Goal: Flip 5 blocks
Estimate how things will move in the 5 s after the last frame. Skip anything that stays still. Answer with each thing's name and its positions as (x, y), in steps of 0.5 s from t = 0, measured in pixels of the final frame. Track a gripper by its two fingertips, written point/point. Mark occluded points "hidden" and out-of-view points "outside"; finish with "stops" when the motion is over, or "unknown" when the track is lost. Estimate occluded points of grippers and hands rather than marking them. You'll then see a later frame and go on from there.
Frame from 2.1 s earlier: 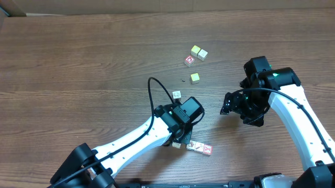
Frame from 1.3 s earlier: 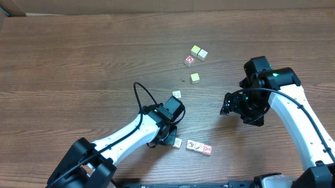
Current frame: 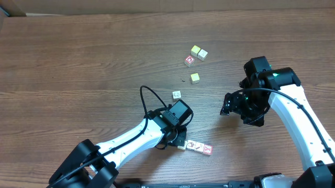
robot's left gripper: (177, 139)/(177, 139) (174, 136)/(175, 136) (166, 97)/(177, 98) (176, 95)/(185, 96) (176, 99)/(178, 100) (164, 103)/(167, 103) (171, 140)/(174, 141) (170, 143)/(173, 143) (173, 142)/(176, 143) (169, 140)/(176, 141) (171, 139)/(177, 140)

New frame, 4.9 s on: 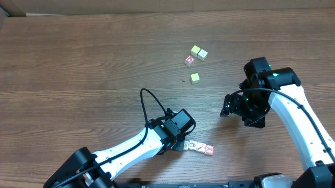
white block with small drawing: hidden hidden hidden (174, 139) (174, 139) hidden (181, 142) hidden hidden hidden hidden
robot's left gripper: (171, 139)/(176, 140) (169, 139)/(178, 141) (166, 130)/(166, 130) (159, 131)/(159, 131) (169, 139)/(169, 139) (172, 142)/(172, 142) (172, 158)/(172, 158) (179, 164)/(179, 164) (185, 156)/(185, 156) (188, 155)/(188, 155) (188, 154)/(188, 154)

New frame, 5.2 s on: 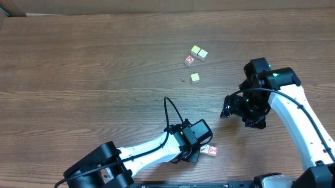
robot's left gripper: (189, 154)/(189, 154) (183, 155)/(183, 155) (166, 150)/(166, 150) (160, 142)/(160, 142) (158, 133)/(158, 133) (157, 131)/(157, 131) (159, 132)/(159, 132) (159, 133)/(159, 133) (159, 133)/(159, 133) (160, 134)/(161, 134) (161, 135)/(161, 135)
robot's right gripper: (222, 116)/(244, 124) (222, 116)/(244, 124) (230, 121)/(237, 124) (230, 139)/(235, 142) (219, 150)/(222, 152) (221, 157)/(224, 159) (227, 157)/(229, 159) (228, 154)/(229, 156) (226, 157)/(227, 158) (217, 158)/(218, 158) (215, 157)/(216, 158)

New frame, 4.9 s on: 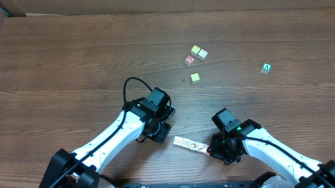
red letter block: (210, 151) (208, 151) (207, 151) (204, 151) (202, 152) (202, 152) stops
white block with hammer picture: (203, 148) (200, 148) (199, 148) (196, 148) (195, 148) stops
white block with leaf picture: (194, 146) (192, 146) (191, 145) (189, 145) stops
white block with line pattern: (186, 144) (184, 143) (183, 142) (181, 141) stops
white block with small drawing: (178, 142) (176, 141) (175, 140) (173, 139) (172, 138) stops
robot's left gripper: (161, 134)/(161, 134) (161, 138)/(161, 138) (162, 138)/(162, 138) (164, 137)/(164, 137) (165, 135)/(165, 135) (168, 132)/(168, 132) stops
robot's right gripper: (215, 157)/(216, 158) (213, 157)/(214, 157) (212, 157)/(213, 157) (209, 157)/(210, 157) (207, 159)/(207, 159) (207, 159)/(207, 159) (206, 160)/(206, 161) (209, 161)/(209, 161) (209, 156)/(209, 156) stops

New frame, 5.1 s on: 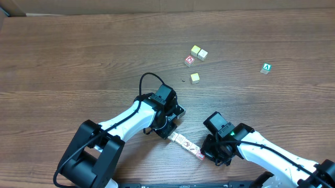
red letter block: (200, 155) (199, 155) (196, 156) (195, 157) (194, 157) (193, 158) (191, 160) (189, 162) stops
white block with hammer picture: (194, 149) (192, 150) (190, 150) (189, 150) (188, 150) (187, 151) (185, 152) (183, 153) stops
white block with leaf picture: (187, 145) (186, 144) (184, 144) (183, 144) (183, 144) (182, 145) (180, 145) stops
robot's left gripper: (168, 132)/(168, 132) (168, 130)/(168, 130) (168, 128)/(168, 128) (168, 126)/(168, 126) stops
robot's right gripper: (207, 158)/(207, 158) (207, 158)/(207, 158) (204, 160)/(204, 160) (201, 161)/(201, 161) (201, 161)/(201, 161) (199, 163)/(199, 163) (199, 163)/(199, 163) (197, 163)/(197, 163) (200, 165)/(200, 165) (196, 169)/(196, 169) (193, 168)/(193, 168)

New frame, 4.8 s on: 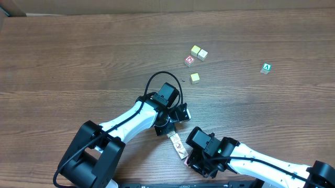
red letter block: (189, 162) (185, 163) (185, 163) (185, 163) (184, 163) (181, 162) stops
robot's left gripper: (168, 125)/(168, 125) (168, 125)/(168, 125) (168, 125)/(168, 125) (168, 125)/(168, 125) (168, 125)/(168, 125) (168, 125)/(168, 125) (169, 124)/(169, 124) (169, 122)/(169, 122) (172, 119)/(172, 119) (169, 113)/(169, 113) (162, 113)/(162, 114)
robot's right gripper: (195, 168)/(195, 168) (191, 170)/(191, 170) (191, 172)/(191, 172) (189, 172)/(189, 172) (188, 170)/(188, 170) (185, 170)/(185, 170) (184, 169)/(184, 169) stops

